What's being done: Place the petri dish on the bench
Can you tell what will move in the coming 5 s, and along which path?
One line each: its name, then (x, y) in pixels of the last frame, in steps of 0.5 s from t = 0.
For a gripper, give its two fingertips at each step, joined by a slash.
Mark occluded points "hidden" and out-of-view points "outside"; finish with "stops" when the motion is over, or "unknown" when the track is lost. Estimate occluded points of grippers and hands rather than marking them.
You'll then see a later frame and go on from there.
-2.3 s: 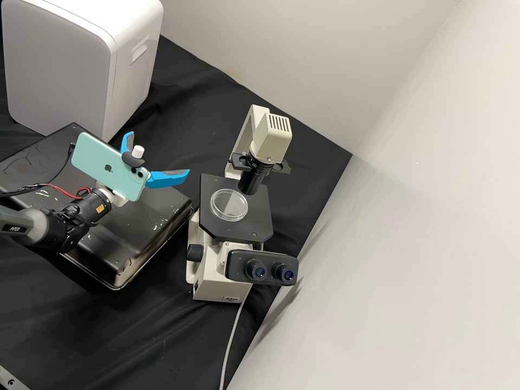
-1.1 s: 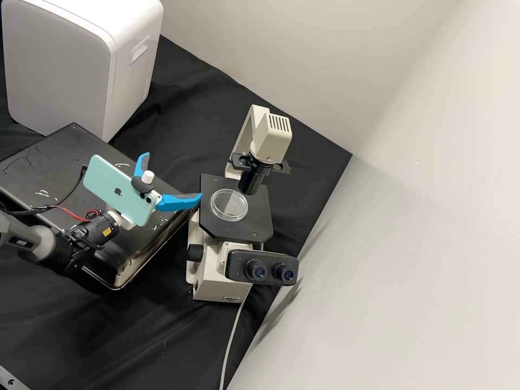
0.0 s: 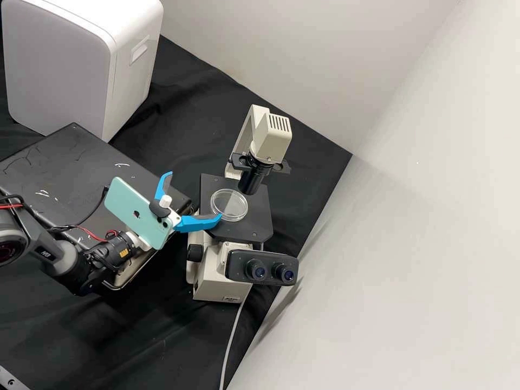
blue two-finger gripper: (172, 171)/(222, 215) (186, 179)/(234, 225) (192, 178)/(237, 225) (197, 177)/(243, 224) (204, 176)/(249, 221) (209, 175)/(254, 221) (213, 174)/(257, 220) (215, 172)/(258, 219) (216, 172)/(257, 217) (220, 173)/(255, 214) (224, 176)/(253, 209)

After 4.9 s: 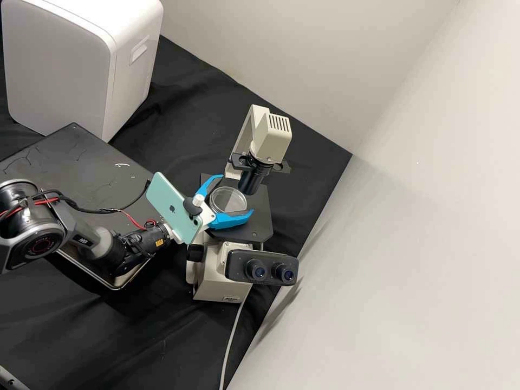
clear petri dish: (228, 202) (228, 202) (225, 201) (219, 199) (202, 199) (184, 199) (172, 199) stops
blue two-finger gripper: (223, 175)/(253, 210) (225, 176)/(253, 208) (221, 175)/(249, 207) (215, 174)/(243, 205) (205, 174)/(231, 201) (196, 173)/(219, 197) (190, 174)/(207, 193) (188, 176)/(198, 187) (179, 174)/(183, 178) (167, 169)/(169, 170) (159, 164)/(165, 168)

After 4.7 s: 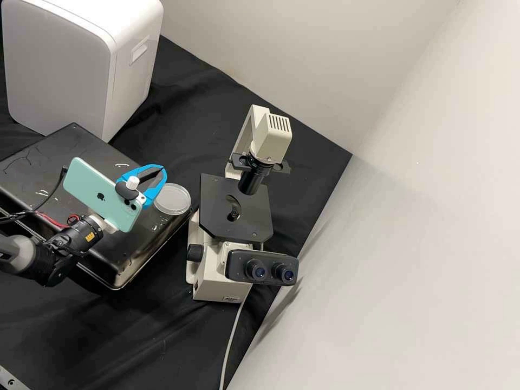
blue two-finger gripper: (162, 167)/(164, 167) (156, 162)/(166, 169) (148, 163)/(167, 178) (141, 162)/(171, 186) (134, 166)/(173, 199) (131, 170)/(176, 207) (130, 174)/(179, 216) (141, 177)/(189, 220) (148, 177)/(195, 222) (152, 176)/(197, 220) (155, 174)/(198, 218)

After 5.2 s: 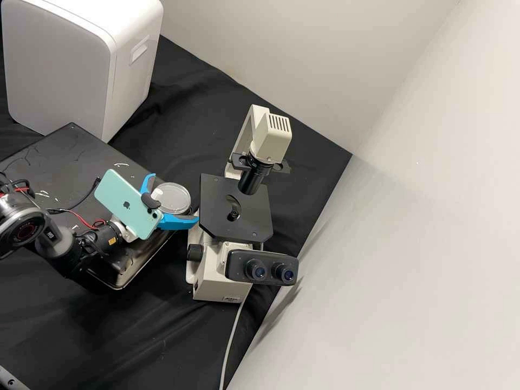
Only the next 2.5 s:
clear petri dish: (171, 198) (171, 198) (171, 197) (170, 197) (164, 196) (154, 196)
blue two-finger gripper: (156, 174)/(199, 217) (158, 174)/(197, 213) (160, 174)/(195, 208) (162, 175)/(194, 205) (156, 174)/(187, 204) (145, 174)/(177, 203)

